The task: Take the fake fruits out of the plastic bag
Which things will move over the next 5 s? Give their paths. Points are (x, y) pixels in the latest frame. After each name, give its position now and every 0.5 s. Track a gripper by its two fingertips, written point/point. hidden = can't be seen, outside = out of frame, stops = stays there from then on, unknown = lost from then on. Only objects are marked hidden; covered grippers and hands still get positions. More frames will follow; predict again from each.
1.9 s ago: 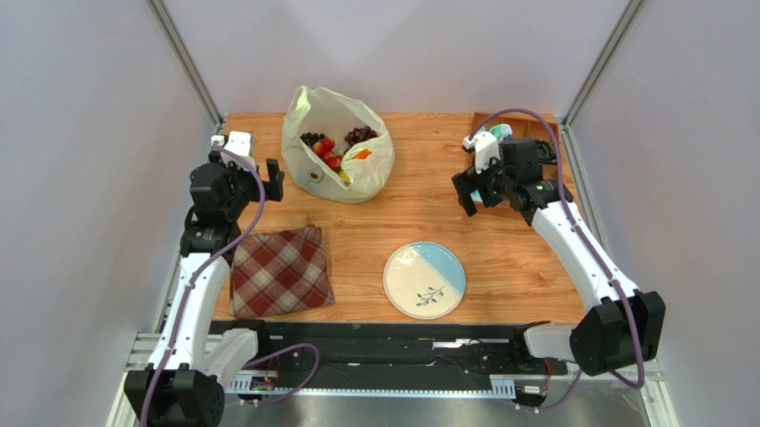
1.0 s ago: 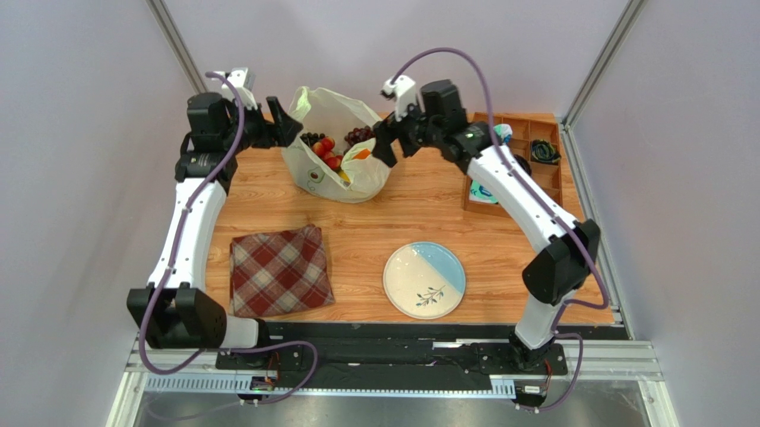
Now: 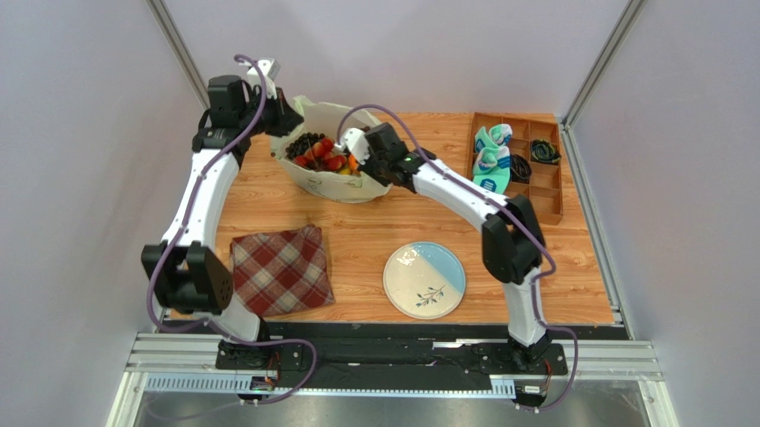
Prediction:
pale green plastic bag: (331, 152) (346, 165) (348, 170) (352, 171) (349, 171) (354, 179) (380, 198) (385, 204) (379, 205) stops
bunch of red lychees: (322, 157) (327, 162) (327, 165) (337, 173) (332, 172) (341, 178) (371, 201) (374, 207) (370, 203) stops
orange: (355, 163) (365, 160) (363, 167) (367, 172) (368, 171) (378, 179) hidden (416, 205) (410, 203) (404, 200) (404, 198)
yellow pear: hidden (375, 176) hidden (382, 180) hidden hidden hidden (430, 223) (427, 223) (421, 222) (420, 221)
yellow banana: (346, 172) (352, 175) (352, 177) (355, 180) (354, 183) (367, 196) (400, 222) (411, 231) (412, 231) (407, 229) (405, 227)
robot's left gripper: (304, 118)/(304, 118) (306, 147)/(306, 147) (303, 161)/(303, 161) (306, 184)/(306, 184) (305, 196)/(305, 196) (304, 170)/(304, 170) (310, 203)/(310, 203) (306, 211)/(306, 211) stops
robot's right gripper: (381, 170)/(381, 170) (425, 170)/(433, 160) (379, 170)/(393, 152) (449, 182)/(451, 180) (396, 187)/(404, 165) (400, 205)/(400, 203) (443, 254)/(443, 237) (395, 209)/(397, 199) (390, 214)/(393, 197) (389, 213)/(393, 195) (384, 204)/(386, 187)

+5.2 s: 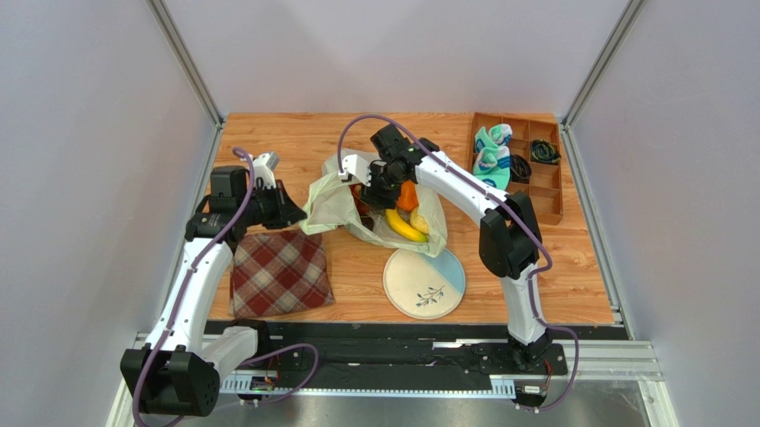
pale green plastic bag: (376, 203) (374, 202) (373, 198) (368, 192) (366, 191) (366, 191) (365, 192) (369, 193) stops
bunch of red lychees: (365, 200) hidden (376, 206) (402, 214) (432, 270) (408, 270) (414, 267) stops
yellow banana: (405, 227) (405, 227) (400, 222) (393, 215) (394, 217) stops
robot's left gripper: (306, 215)/(306, 215) (305, 214)/(305, 214) (309, 182)/(309, 182) (314, 135)/(314, 135) (316, 134)/(316, 134) (314, 134)/(314, 134) (314, 142)/(314, 142) (317, 156)/(317, 156) stops
robot's right gripper: (378, 209)/(380, 192) (379, 219)/(380, 212) (375, 186)/(375, 186) (407, 192)/(407, 191) (436, 248)/(436, 248) (425, 255)/(425, 255) (431, 248)/(431, 232) (388, 188)/(392, 171) (396, 195)/(391, 175) (405, 198)/(388, 180) (415, 201)/(399, 188)

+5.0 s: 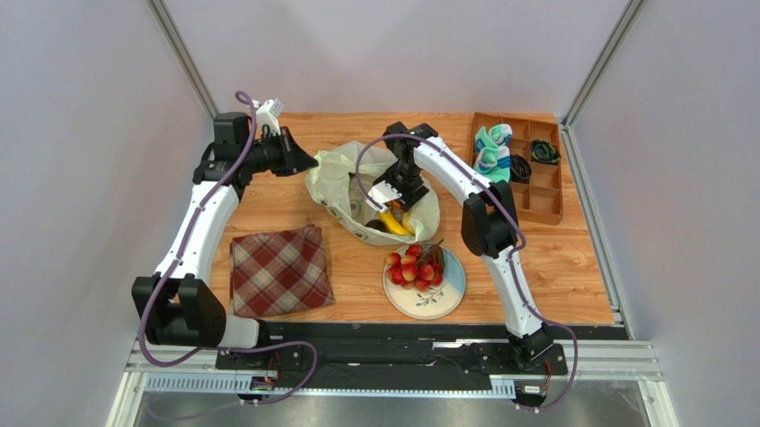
orange: (400, 203) (402, 200) (424, 226) (462, 274) (467, 274) (462, 278) stops
robot's left gripper: (317, 162)/(317, 162) (318, 162)/(318, 162) (319, 149)/(319, 149) (319, 151)/(319, 151) (318, 152)/(318, 152) (319, 154)/(319, 154) (318, 154)/(318, 154) (318, 154)/(318, 154) (319, 161)/(319, 161) (317, 176)/(317, 176) (318, 178)/(318, 178)
robot's right gripper: (415, 201)/(398, 187) (408, 197)/(398, 182) (427, 236)/(426, 219) (460, 281)/(461, 268) (464, 278)/(467, 268) (456, 277)/(459, 268) (453, 278)/(460, 269) (451, 266)/(461, 251) (408, 177)/(419, 153) (398, 210)/(408, 188) (415, 225)/(426, 200)

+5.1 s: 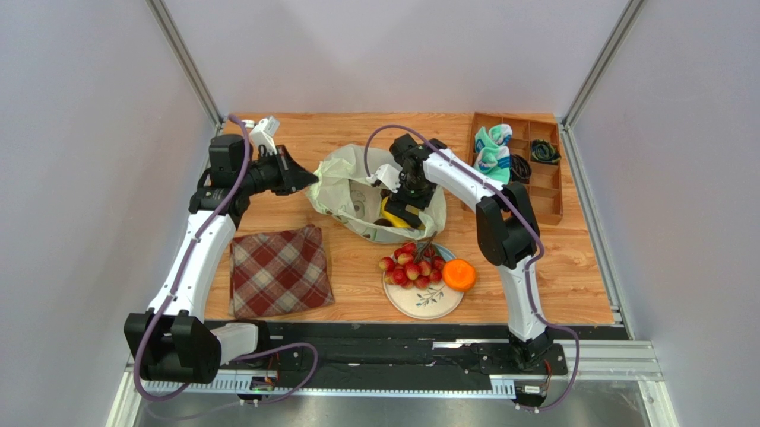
yellow pear: (412, 213) (412, 201) (435, 271) (445, 304) stops
robot's left gripper: (318, 178)/(318, 178) (319, 177)/(319, 177) (320, 174)/(320, 174) (320, 174)/(320, 174) (319, 173)/(319, 173) (318, 195)/(318, 195) (318, 218)/(318, 218) (319, 218)/(319, 218) (319, 209)/(319, 209) (310, 211)/(310, 211) (309, 216)/(309, 216)
robot's right gripper: (417, 227)/(427, 202) (404, 209)/(412, 188) (437, 285)/(434, 260) (448, 317)/(439, 291) (437, 294)/(428, 257) (381, 216)/(384, 192) (398, 239)/(406, 219) (397, 219)/(408, 202) (399, 228)/(407, 212) (399, 216)/(401, 210) (396, 224)/(403, 210)

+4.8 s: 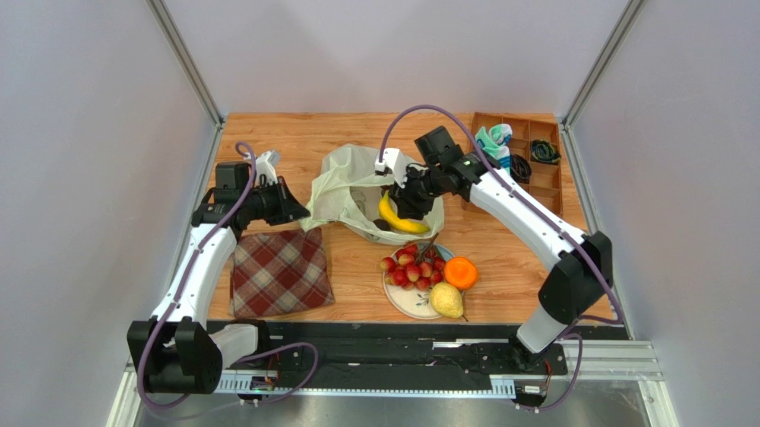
yellow banana: (400, 216) (399, 223) (399, 225) (399, 214) (397, 232) (401, 286) (406, 314) (407, 317) (406, 318) (404, 325) (404, 326)
robot's left gripper: (309, 213)/(309, 213) (299, 224)/(299, 224) (289, 225)/(289, 225) (293, 211)/(293, 211) (299, 188)/(299, 188) (300, 179)/(300, 179) (297, 184)/(297, 184) (298, 190)/(298, 190) stops
robot's right gripper: (400, 217)/(403, 207) (409, 248)/(419, 226) (394, 231)/(406, 210) (400, 229)/(405, 220) (392, 216)/(395, 203) (424, 313)/(419, 299) (427, 317)/(421, 304) (436, 313)/(427, 303) (440, 306)/(427, 290) (440, 305)/(429, 290) (420, 335)/(410, 319)

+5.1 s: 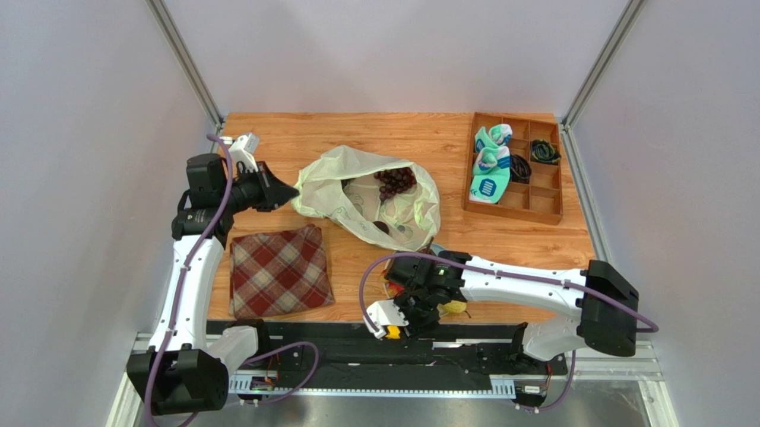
bunch of red lychees: (411, 274) (412, 270) (412, 269) (412, 268) hidden (417, 262) stops
orange: hidden hidden (461, 264) hidden hidden (471, 254) hidden (476, 257) (476, 257) (448, 253) (437, 293)
yellow banana: (404, 326) (402, 325) (401, 316) (411, 308) (418, 305) stops
robot's right gripper: (418, 336)/(407, 319) (410, 339)/(401, 325) (405, 328)/(401, 317) (411, 315)/(410, 305) (417, 315)/(417, 304) (419, 314)/(419, 297) (432, 293)/(438, 254) (475, 263)/(495, 237) (464, 264)/(481, 245) (446, 248)/(458, 223) (433, 321)/(424, 290)

